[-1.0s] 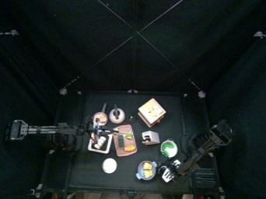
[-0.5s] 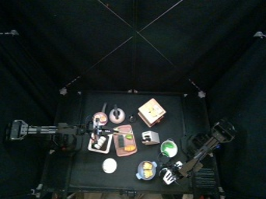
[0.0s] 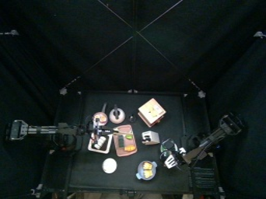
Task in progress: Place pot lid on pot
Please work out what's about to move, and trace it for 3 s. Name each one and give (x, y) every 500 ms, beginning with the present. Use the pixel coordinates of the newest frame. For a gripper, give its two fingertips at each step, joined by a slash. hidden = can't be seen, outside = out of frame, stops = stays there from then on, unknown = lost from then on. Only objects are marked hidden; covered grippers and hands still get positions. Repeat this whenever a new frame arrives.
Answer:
dark round pot lid: (167, 161) (168, 154) (168, 152) stops
right gripper: (166, 159)/(168, 162) (167, 151)/(168, 154) (167, 150)/(168, 153) (167, 150)/(168, 153) (167, 150)/(168, 153) (166, 149)/(168, 153) (165, 147)/(168, 155)

